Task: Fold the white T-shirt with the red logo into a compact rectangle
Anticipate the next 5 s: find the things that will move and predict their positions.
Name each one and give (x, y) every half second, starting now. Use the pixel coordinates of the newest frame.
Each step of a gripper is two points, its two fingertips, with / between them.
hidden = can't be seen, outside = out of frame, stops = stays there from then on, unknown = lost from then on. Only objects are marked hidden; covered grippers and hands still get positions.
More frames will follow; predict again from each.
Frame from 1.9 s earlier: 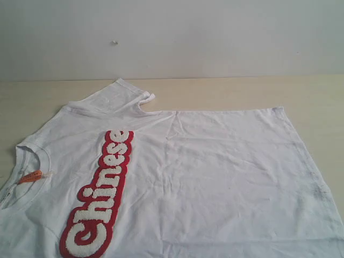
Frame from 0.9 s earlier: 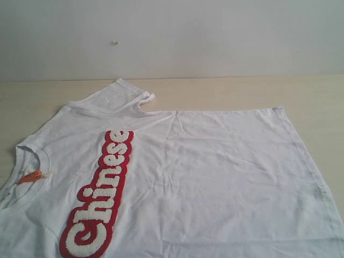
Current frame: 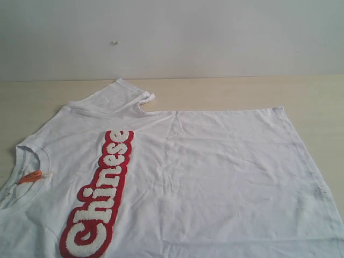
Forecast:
robot's left gripper: outside outside outside outside outside outside outside outside (42, 139)/(17, 186) (30, 153)/(9, 196) (41, 162)/(21, 203)
robot's right gripper: outside outside outside outside outside outside outside outside/(331, 144) (329, 208)/(307, 149) (317, 202)/(301, 154) (307, 206)/(293, 161)

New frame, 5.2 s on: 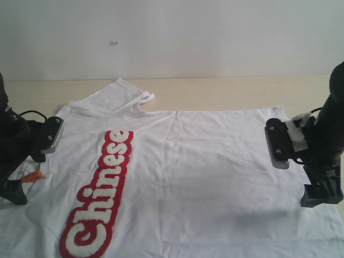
white T-shirt with red logo: (168, 182) (168, 182) (168, 182) (167, 181) (166, 180) (163, 176) (161, 173) (154, 157) (148, 130) (148, 135) (154, 176)
robot's left gripper: (42, 161)/(23, 202) (36, 159)/(21, 199) (34, 161)/(14, 202) (37, 164)/(17, 205) (33, 174)/(26, 190) (34, 174)/(27, 190) (14, 140)/(13, 144) outside outside outside outside
robot's right gripper: (305, 205)/(292, 160) (304, 205)/(291, 159) (304, 210)/(290, 165) (303, 210)/(290, 165) (307, 219)/(292, 175) (299, 199)/(298, 198) (314, 150)/(314, 149) (338, 116)/(338, 114) outside outside outside

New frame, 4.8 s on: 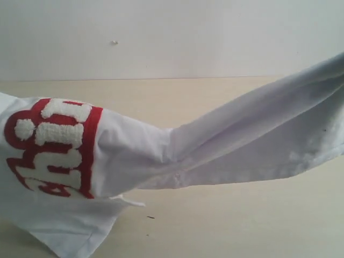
white T-shirt with red logo: (148, 155) (164, 207) (166, 214) (164, 208) (159, 183) stops
robot's left gripper: outside outside outside outside (16, 134)/(18, 137) (8, 114)/(38, 149) outside/(3, 134) outside outside/(5, 245) outside/(10, 244) outside/(36, 252)
robot's right gripper: outside outside outside (323, 154)/(324, 152) (303, 142)/(305, 138) (293, 148)/(308, 123) (295, 146)/(318, 128) (277, 174)/(290, 167) (271, 176)/(283, 169) (268, 177)/(280, 170) (268, 177)/(280, 170)

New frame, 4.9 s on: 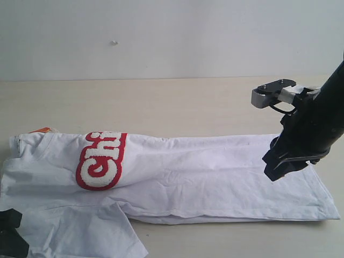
white T-shirt with red logo: (157, 184) (157, 184) (162, 181) (168, 177) (165, 174) (163, 171) (163, 171) (163, 171) (163, 171) (162, 170) (162, 169)
robot's left gripper: outside/(28, 251) outside (59, 247)/(60, 246) (73, 149)/(74, 148) (48, 156)/(49, 155) (36, 168)/(57, 143) (49, 189)/(71, 166) (82, 181)/(83, 179) (82, 154)/(85, 143) (83, 148)/(89, 128) (83, 137)/(88, 116)
robot's right gripper: (268, 177)/(280, 170) (267, 176)/(278, 169) (267, 177)/(278, 170) (266, 177)/(278, 170) (264, 176)/(275, 170) (263, 176)/(275, 170) (260, 176)/(271, 169) stops

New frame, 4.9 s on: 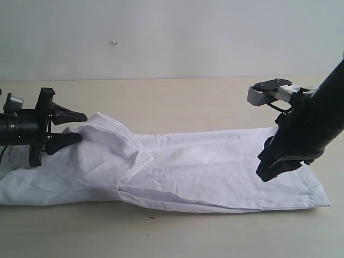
white T-shirt with red logo: (162, 169) (162, 169) (162, 169) (162, 169) (162, 169) (162, 169) (162, 169) (162, 169) (162, 168) (155, 166) (116, 159)
robot's left gripper: (83, 137)/(88, 116) (78, 135)/(83, 112) (81, 116)/(82, 111) (104, 149)/(104, 149) (44, 121)/(61, 108) outside/(22, 132) outside/(10, 162) (1, 179)/(29, 165) (12, 179)/(34, 166) (22, 161)/(25, 159) outside

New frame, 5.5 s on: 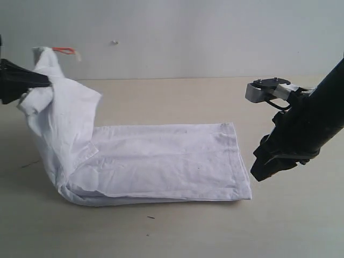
white T-shirt with red logo: (130, 150) (157, 149) (178, 165) (178, 165) (178, 165) (178, 166) (179, 167) (180, 168) (181, 168) stops
robot's left gripper: (52, 85)/(53, 81) (145, 88)/(147, 85) (199, 130)/(221, 111) (176, 145)/(185, 143) (174, 185)/(187, 183) (176, 189)/(188, 186) (164, 137)/(175, 133) (173, 147)/(184, 140) (177, 144)/(187, 138) (180, 159)/(187, 153) (179, 191)/(189, 187)
robot's right gripper: (254, 176)/(265, 171) (267, 172)/(280, 166) (266, 170)/(279, 165) (258, 164)/(271, 159) (241, 146)/(255, 144) (239, 133)/(252, 132) (232, 148)/(232, 148) (212, 180)/(212, 180) (222, 188)/(223, 188) (229, 158)/(230, 158) (236, 146)/(236, 146)

